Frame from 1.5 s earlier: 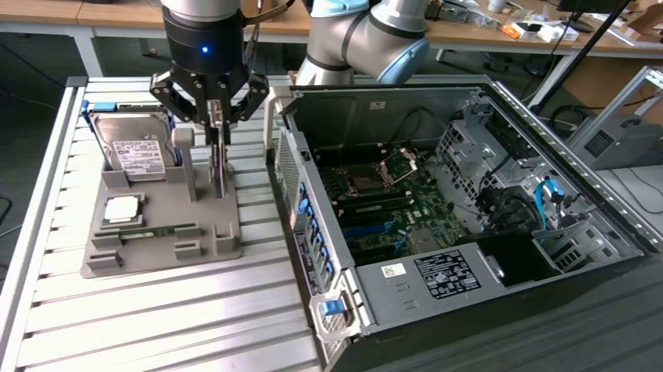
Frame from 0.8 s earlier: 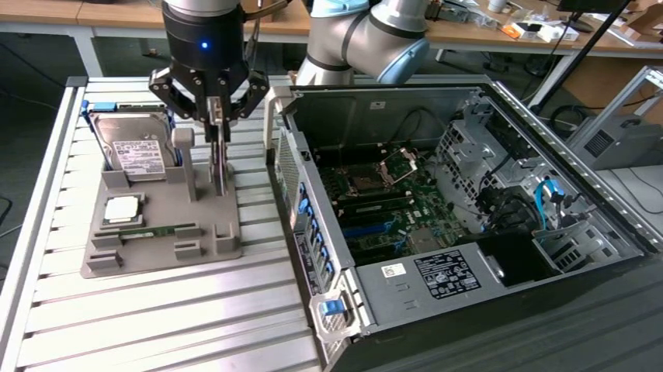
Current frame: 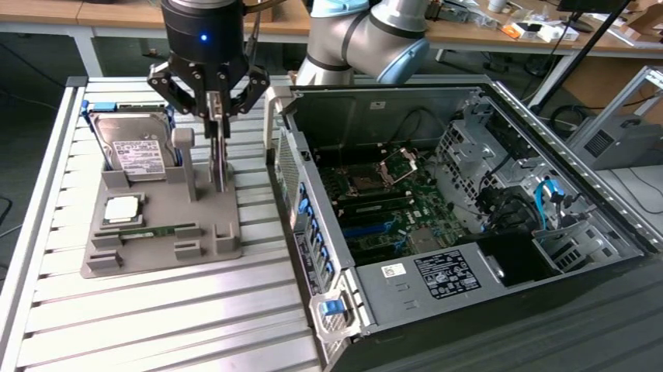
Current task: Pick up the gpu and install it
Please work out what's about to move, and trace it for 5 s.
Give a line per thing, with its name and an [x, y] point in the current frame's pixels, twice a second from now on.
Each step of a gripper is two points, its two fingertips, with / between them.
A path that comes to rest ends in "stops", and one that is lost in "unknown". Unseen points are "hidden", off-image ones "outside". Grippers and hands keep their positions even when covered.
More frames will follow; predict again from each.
slim graphics card: [218, 146] [218, 143] [218, 141] [218, 138] [217, 136] [217, 135] [217, 133] [217, 132] [217, 130] stops
gripper: [224, 132]/[211, 132] [224, 130]/[210, 130] [223, 127]/[210, 127] [223, 125]/[210, 125] [223, 122]/[210, 122] [223, 120]/[209, 120] [223, 119]/[209, 119] [223, 118]/[209, 118] stops

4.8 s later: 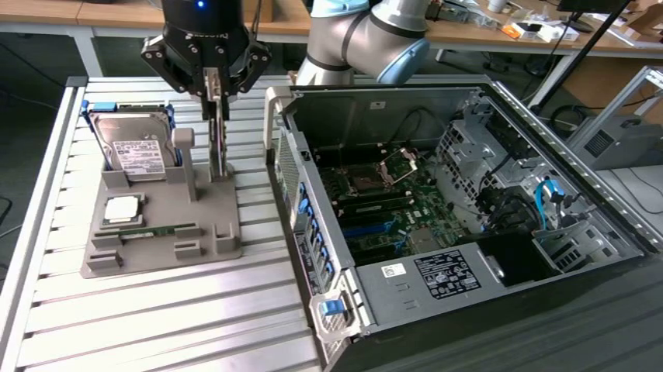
slim graphics card: [217, 127] [216, 125] [216, 123] [216, 121] [215, 119] [215, 118] [215, 116] [215, 115] [215, 112] stops
gripper: [223, 114]/[209, 114] [223, 110]/[209, 110] [222, 108]/[208, 108] [222, 106]/[208, 106] [222, 106]/[208, 106] [223, 106]/[208, 106] [223, 105]/[208, 105] [222, 102]/[208, 102] [222, 99]/[208, 99] [222, 97]/[207, 96] [222, 94]/[207, 94]

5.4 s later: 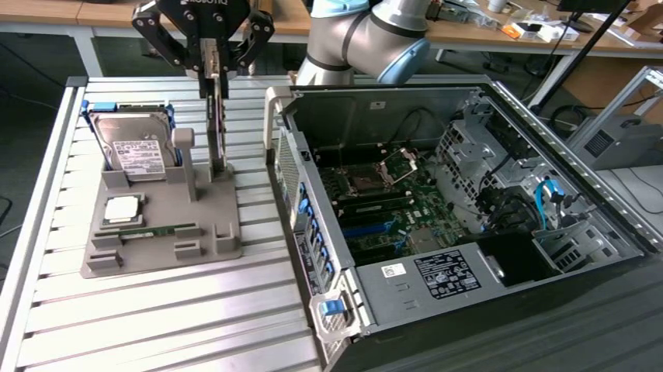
slim graphics card: [214, 105] [214, 105] [214, 105] [214, 105] [216, 105] [218, 105] [221, 105] [224, 105] [227, 105] [230, 106] [233, 106]
gripper: [222, 93]/[207, 93] [222, 92]/[207, 92] [222, 92]/[207, 92] [222, 92]/[207, 92] [223, 93]/[208, 93] [225, 93]/[210, 93] [228, 93]/[213, 93] [231, 93]/[216, 93] [233, 94]/[218, 93] [237, 94]/[222, 94] [239, 95]/[224, 95]

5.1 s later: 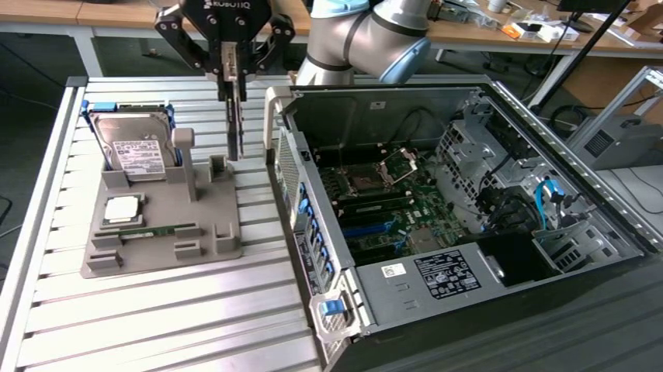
slim graphics card: [233, 106] [235, 107] [236, 107] [238, 108] [241, 109] [243, 111] [246, 112] [248, 113] [252, 113] [255, 114] [258, 114]
gripper: [240, 95]/[225, 95] [241, 96]/[226, 96] [243, 97]/[228, 97] [244, 98]/[230, 98] [246, 100]/[232, 100] [248, 101]/[234, 101] [251, 103]/[236, 103] [254, 104]/[239, 104] [257, 105]/[243, 105] stops

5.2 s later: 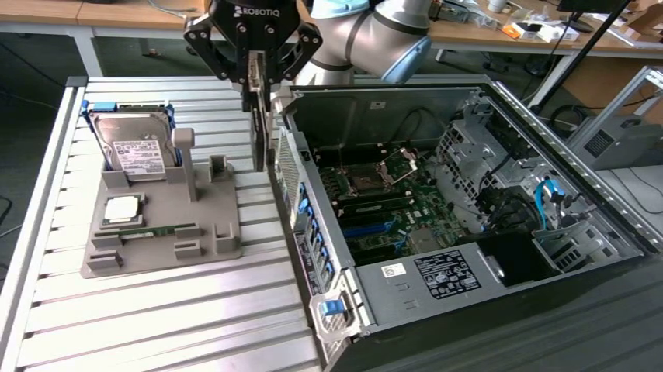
slim graphics card: [259, 115] [262, 115] [265, 115] [268, 115] [271, 115] [273, 115] [276, 115] [279, 115] [281, 115] stops
gripper: [263, 106]/[249, 106] [266, 106]/[252, 106] [269, 106]/[254, 107] [271, 107]/[257, 107] [274, 107]/[260, 107] [276, 107]/[262, 107] [278, 107]/[264, 107] [281, 107]/[267, 107] [283, 107]/[269, 107] stops

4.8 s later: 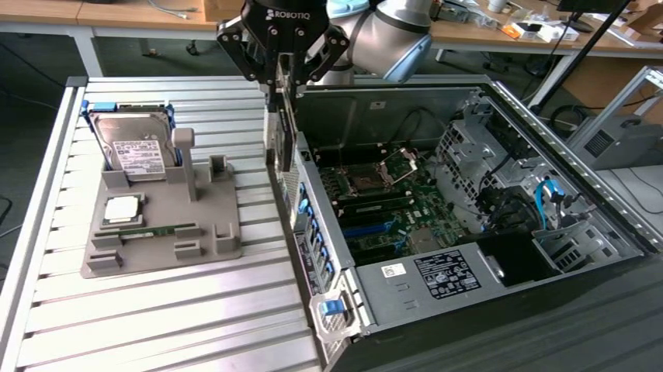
slim graphics card: [285, 115] [288, 115] [290, 115] [293, 115] [295, 115] [298, 115] [300, 115] [303, 115] [306, 115] stops
gripper: [287, 107]/[273, 107] [289, 107]/[275, 107] [292, 107]/[278, 107] [294, 107]/[280, 107] [295, 107]/[281, 107] [298, 107]/[284, 107] [301, 107]/[287, 107] [304, 107]/[290, 107] [306, 107]/[293, 107] stops

